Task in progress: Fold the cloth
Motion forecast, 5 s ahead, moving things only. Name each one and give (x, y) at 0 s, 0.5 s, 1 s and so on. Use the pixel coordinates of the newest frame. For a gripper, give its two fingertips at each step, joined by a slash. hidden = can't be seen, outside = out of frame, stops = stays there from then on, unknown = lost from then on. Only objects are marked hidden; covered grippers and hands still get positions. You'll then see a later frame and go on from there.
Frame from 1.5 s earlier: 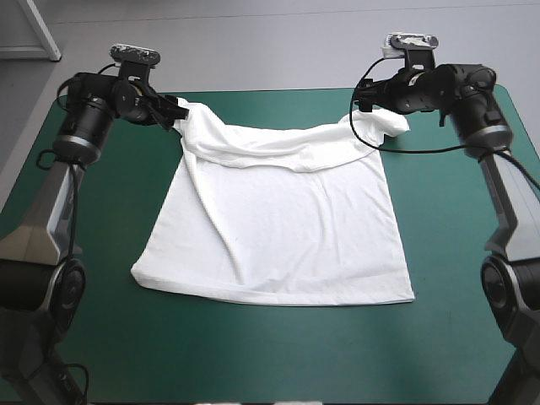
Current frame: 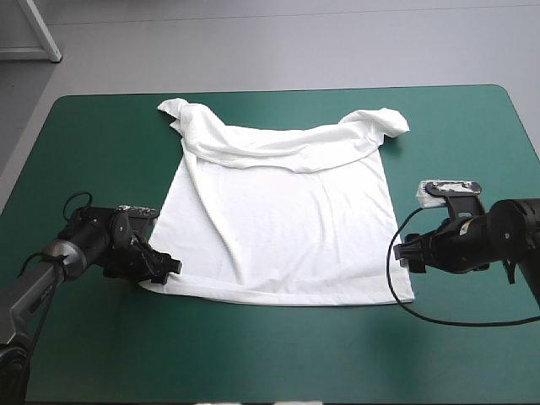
white T-shirt: (278, 211) (278, 211) (278, 210) (270, 183) (260, 149) (259, 138) (257, 148) (259, 122) (268, 76) (278, 88) (281, 155)
left gripper: (148, 285)/(162, 269) (153, 281)/(162, 271) (158, 276)/(162, 272) (130, 205)/(133, 202) (94, 119)/(97, 115) (61, 65)/(64, 61) outside outside outside (149, 60)/(152, 57) (175, 200)/(177, 197)
right gripper: (408, 272)/(408, 250) (400, 278)/(399, 264) (391, 284)/(391, 279) (402, 213)/(402, 209) (417, 124)/(417, 119) (441, 64)/(441, 59) outside outside outside (376, 58)/(378, 55) (378, 205)/(381, 203)

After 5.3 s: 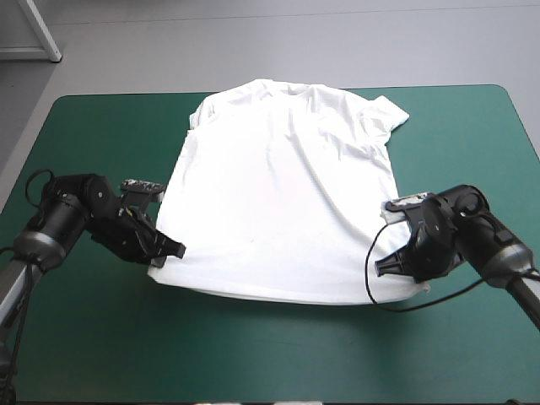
white T-shirt: (280, 199) (289, 239) (289, 242) (288, 245) (288, 247) (288, 247) (288, 247) (287, 244) (288, 197) (278, 143) (272, 116)
left gripper: (157, 267)/(159, 264) (143, 342)/(145, 339) (158, 292)/(159, 284) (174, 240)/(174, 225) (185, 203)/(185, 189) (187, 197)/(189, 195) (189, 197)/(191, 195) (190, 196)/(192, 193) (161, 130)/(163, 127) (116, 69)/(118, 66) (116, 45)/(118, 42)
right gripper: (415, 278)/(418, 276) (427, 353)/(430, 350) (420, 345)/(422, 334) (412, 335)/(413, 315) (402, 296)/(405, 272) (389, 217)/(401, 199) (383, 207)/(409, 203) (389, 189)/(398, 187) (410, 127)/(412, 124) (434, 71)/(435, 68) (424, 37)/(426, 33)

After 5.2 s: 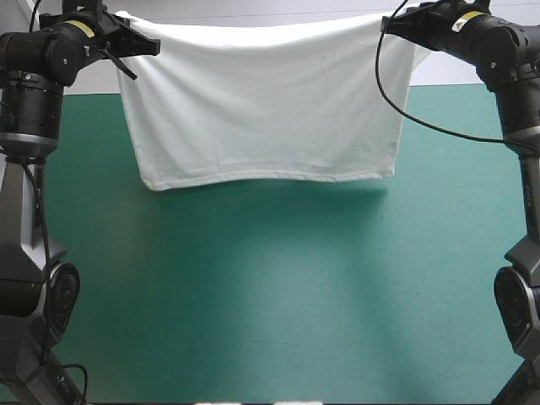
white T-shirt: (267, 100) (278, 125) (272, 168) (268, 223) (270, 231) (270, 231) (270, 231) (270, 231) (270, 231) (272, 230) (265, 232)
left gripper: (127, 32)/(130, 29) (154, 107)/(156, 104) (157, 202)/(159, 200) (142, 285)/(144, 283) (139, 276)/(163, 280) (129, 261)/(148, 253) (123, 252)/(138, 236) stops
right gripper: (410, 27)/(412, 24) (394, 97)/(396, 94) (391, 181)/(393, 179) (401, 267)/(403, 264) (380, 244)/(396, 238) (388, 220)/(398, 210) (391, 202)/(398, 192) (391, 199)/(397, 194) (399, 197)/(400, 194) (389, 179)/(391, 176) (316, 211)/(318, 209)

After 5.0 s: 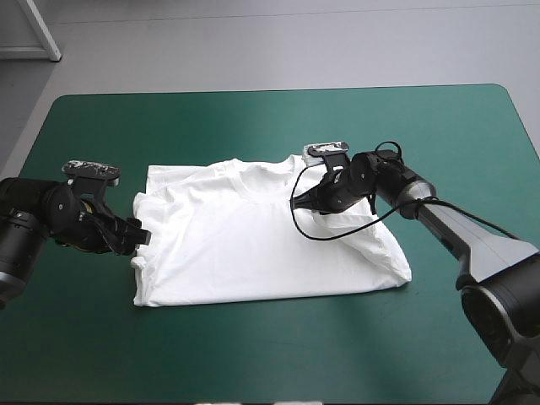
white T-shirt: (265, 232) (265, 232) (265, 232) (265, 232) (265, 232) (264, 228) (259, 202) (260, 187) stops
left gripper: (122, 254)/(138, 238) (131, 269)/(148, 259) (140, 284)/(158, 280) (149, 299)/(169, 300) (156, 300)/(166, 300) (160, 291)/(162, 289) (147, 230)/(149, 228) (153, 185)/(156, 183) (151, 180)/(172, 181) (145, 144)/(170, 141) (179, 153)/(197, 150)
right gripper: (315, 212)/(317, 209) (341, 242)/(342, 232) (367, 272)/(367, 255) (392, 302)/(392, 278) (386, 293)/(387, 280) (378, 275)/(381, 272) (366, 212)/(368, 208) (355, 162)/(357, 159) (338, 164)/(358, 160) (349, 144)/(370, 139) (352, 148)/(374, 147)

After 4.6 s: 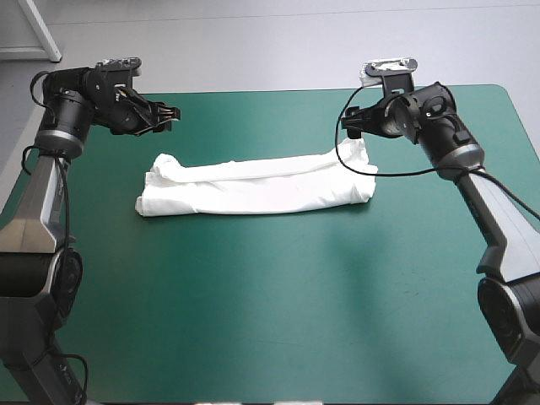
white T-shirt: (260, 185) (260, 185) (260, 185) (260, 185) (259, 184) (255, 181) (238, 168) (234, 165) (223, 168) (205, 176) (187, 188)
left gripper: (143, 134)/(169, 130) (189, 159)/(205, 155) (234, 183)/(241, 181) (254, 193)/(256, 191) (254, 192)/(257, 191) (255, 192)/(257, 191) (255, 192)/(257, 191) (231, 172)/(233, 170) (163, 240)/(166, 238) (104, 315)/(108, 313) (89, 338)/(92, 336)
right gripper: (353, 138)/(373, 132) (352, 150)/(374, 151) (352, 162)/(375, 170) (346, 171)/(370, 181) (345, 176)/(357, 182) (336, 162)/(339, 164) (294, 128)/(296, 132) (283, 119)/(285, 124) (252, 127)/(254, 132) (205, 145)/(209, 149) (188, 161)/(200, 162)

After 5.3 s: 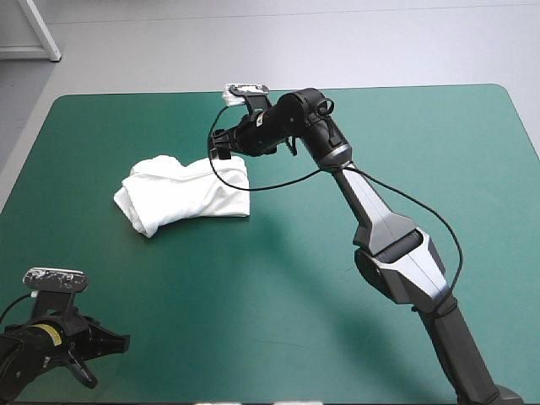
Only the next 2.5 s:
white T-shirt: (182, 192) (182, 192) (183, 192) (239, 184) (388, 191) (407, 193)
left gripper: (89, 338)/(93, 336) (91, 339)/(94, 337) (92, 340)/(95, 337) (92, 340)/(95, 338) (93, 341)/(96, 338) (82, 327)/(106, 322)
right gripper: (220, 159)/(239, 152) (218, 199)/(241, 191) (237, 198)/(241, 196) (289, 167)/(292, 166) (454, 198)/(458, 196) (474, 218)/(481, 207)

